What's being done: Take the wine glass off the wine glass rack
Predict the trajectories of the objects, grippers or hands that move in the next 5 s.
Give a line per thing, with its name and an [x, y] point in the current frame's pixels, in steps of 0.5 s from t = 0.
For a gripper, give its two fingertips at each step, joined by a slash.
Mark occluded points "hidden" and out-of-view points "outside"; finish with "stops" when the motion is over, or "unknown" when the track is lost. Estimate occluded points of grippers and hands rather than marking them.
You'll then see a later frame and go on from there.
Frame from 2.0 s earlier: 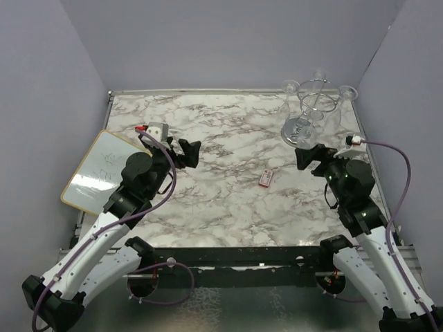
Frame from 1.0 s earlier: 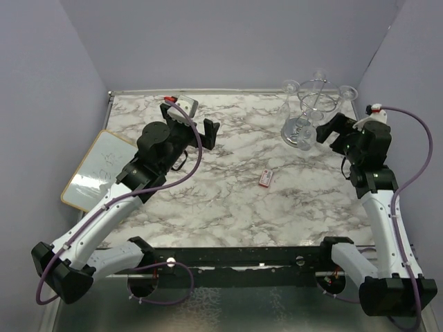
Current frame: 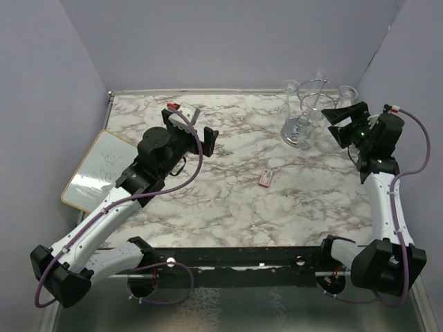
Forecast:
robot's right gripper: [324, 111]/[330, 127] [322, 114]/[323, 126] [320, 113]/[320, 123] [316, 115]/[315, 123] [318, 115]/[317, 121] [318, 116]/[317, 120] [317, 117]/[316, 119] [317, 117]/[316, 122] [318, 118]/[316, 123] [318, 118]/[317, 122] [319, 118]/[318, 120]

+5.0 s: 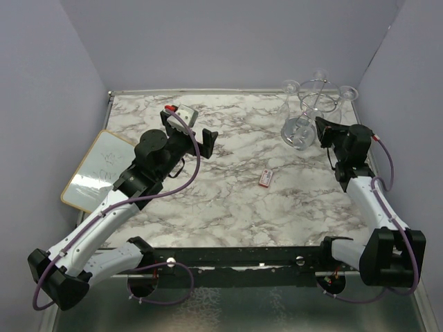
clear wine glass: [306, 133] [311, 135] [313, 133] [314, 136] [307, 144] [284, 152] [274, 156] [266, 158] [261, 162] [259, 165] [259, 156]
robot's left gripper: [191, 119]/[217, 132] [190, 119]/[217, 132] [190, 119]/[217, 132] [190, 118]/[217, 131] [190, 118]/[217, 132] [195, 121]/[221, 134] [235, 147]/[251, 151] [252, 158]/[260, 157] [259, 162]/[259, 162] [258, 167]/[258, 168] [246, 160]/[258, 166]
robot's right gripper: [319, 118]/[318, 120] [320, 118]/[320, 119] [323, 115]/[323, 116] [323, 118]/[323, 119] [314, 134]/[315, 135] [293, 151]/[293, 151] [283, 157]/[283, 157] [274, 161]/[274, 161] [269, 164]/[269, 164] [264, 165]/[265, 166] [265, 168]/[265, 168]

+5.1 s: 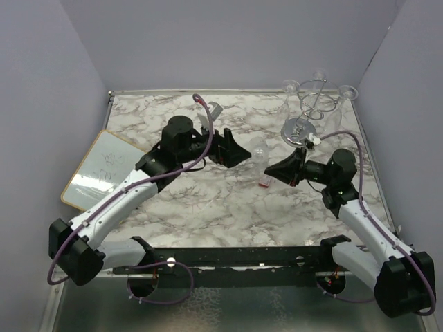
clear wine glass: [260, 154] [238, 149] [223, 149] [213, 163] [207, 174] [206, 177] [203, 174] [197, 163] [186, 129] [176, 116] [167, 113]
robot's left gripper: [235, 145]/[250, 153] [193, 125]/[210, 126] [187, 122]/[204, 123] [184, 150]/[197, 151] [185, 162]/[195, 165] [188, 165]/[195, 167] [190, 168]/[192, 168] [183, 157]/[184, 157] [174, 120]/[175, 120] [163, 109]/[164, 109] [156, 109]/[157, 109]
robot's right gripper: [265, 170]/[265, 169] [250, 176]/[250, 174] [237, 182]/[237, 181] [231, 188]/[231, 188] [230, 195]/[229, 195] [228, 195]/[228, 194] [225, 193]/[225, 192] [228, 193]/[221, 182] [222, 180]/[231, 155] [226, 162]/[245, 144] [230, 161]/[250, 147]

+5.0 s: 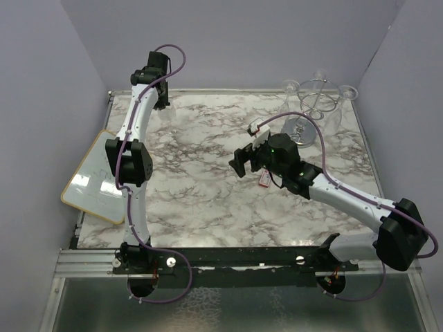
robot's left gripper: [156, 109]/[157, 109] [149, 104]/[161, 104] [142, 92]/[160, 91] [186, 120]/[202, 122] [216, 142]/[229, 149] [216, 150]/[228, 158] stops
robot's right gripper: [230, 161]/[250, 147] [231, 161]/[251, 147] [239, 147]/[263, 135] [262, 121]/[290, 115] [324, 96]/[348, 105] [358, 91]/[372, 106] [356, 90]/[363, 100] [353, 89]/[356, 94] stops

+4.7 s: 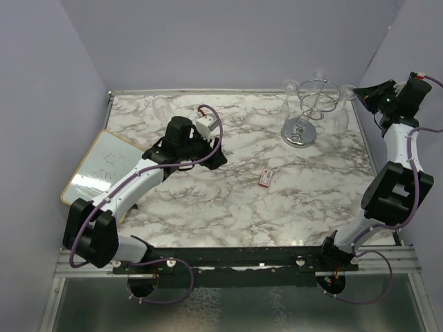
slender clear wine glass: [343, 115] [343, 115] [349, 118] [355, 122] [340, 131] [304, 145] [276, 152] [257, 156] [246, 154] [249, 147] [232, 135]
robot's left gripper: [216, 152]/[227, 160] [215, 152]/[227, 160] [215, 152]/[227, 160] [215, 152]/[227, 160] [215, 152]/[227, 160] [214, 151]/[226, 158] [221, 148]/[233, 150] [240, 139]/[247, 135] [247, 143]/[250, 141] [247, 146]/[248, 146] [236, 153]/[236, 153]
robot's right gripper: [354, 91]/[355, 92] [358, 91]/[358, 92] [368, 96]/[368, 98] [371, 96]/[371, 97] [369, 107]/[370, 108] [317, 122]/[317, 123] [288, 126]/[289, 127] [263, 131]/[264, 132] [252, 132]/[252, 133] [250, 135]/[252, 136] [243, 161]/[244, 154]

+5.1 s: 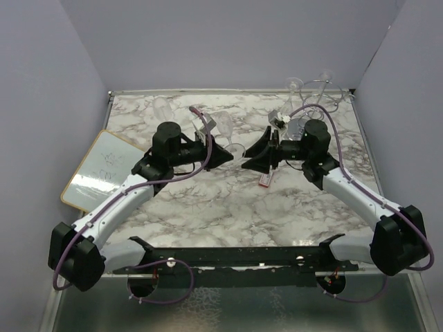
slender clear wine glass: [227, 131] [227, 130] [220, 127] [233, 129] [224, 140] [214, 149] [212, 153] [210, 156] [207, 156] [203, 147] [195, 129]
robot's left gripper: [233, 155]/[234, 156] [231, 164]/[232, 165] [225, 153]/[233, 167] [214, 105]/[230, 112] [195, 114]/[209, 113] [186, 127]/[198, 129] [189, 138]/[196, 139] [191, 146]/[195, 146] [191, 148]/[192, 148] [185, 139]/[187, 139] [182, 117]/[183, 117]
robot's right gripper: [242, 164]/[242, 155] [235, 163]/[235, 156] [233, 159]/[233, 157] [245, 170]/[246, 169] [240, 167]/[239, 166] [234, 173]/[234, 173] [232, 175]/[231, 175] [231, 177]/[230, 176] [231, 178]/[230, 176] [235, 181]/[229, 171] [227, 171]/[234, 147]

